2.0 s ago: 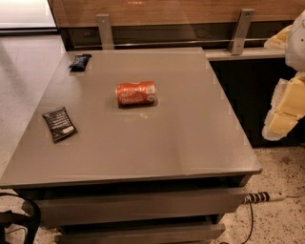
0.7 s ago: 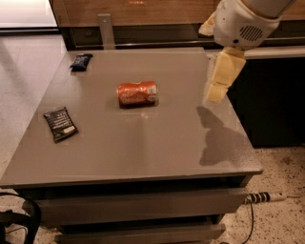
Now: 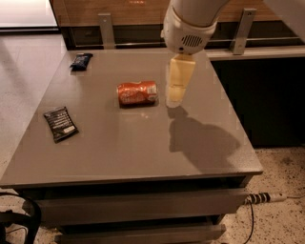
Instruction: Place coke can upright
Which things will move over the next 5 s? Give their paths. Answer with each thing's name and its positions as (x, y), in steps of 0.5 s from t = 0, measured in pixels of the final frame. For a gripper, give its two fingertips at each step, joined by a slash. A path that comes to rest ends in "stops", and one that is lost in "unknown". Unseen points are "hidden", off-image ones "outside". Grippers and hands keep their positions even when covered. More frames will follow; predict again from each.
robot gripper: (173, 104)/(163, 36) (162, 105)/(152, 41) (156, 107)/(146, 46) (156, 105)/(146, 46) (154, 103)/(144, 50) (151, 103)/(142, 56) (145, 106)/(139, 61) (138, 109)/(135, 66) (135, 114)/(133, 72) (133, 110)/(132, 79) (131, 106)/(132, 86)

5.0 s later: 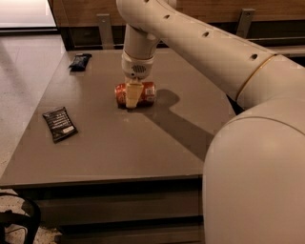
red coke can: (135, 94) (135, 94) (135, 94) (136, 90) (143, 74) (149, 57) (152, 47) (152, 48) (151, 57) (145, 61) (140, 66)
robot gripper: (131, 106)/(132, 86) (130, 106)/(131, 86) (130, 106)/(131, 86) (131, 102)/(132, 82) (137, 86)/(137, 65) (142, 70)/(141, 48) (144, 59)/(142, 37) (142, 60)/(142, 37) (141, 69)/(143, 43) (135, 72)/(139, 47) (129, 75)/(134, 51)

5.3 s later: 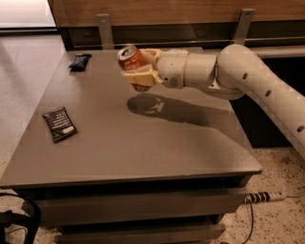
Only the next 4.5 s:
red coke can: (136, 69) (129, 71) (127, 76) (129, 81) (131, 83) (133, 84) stops
robot gripper: (125, 77)/(131, 54) (117, 79)/(124, 56) (115, 83)/(122, 61) (116, 87)/(124, 66) (118, 87)/(127, 67) (121, 87)/(130, 69) stops

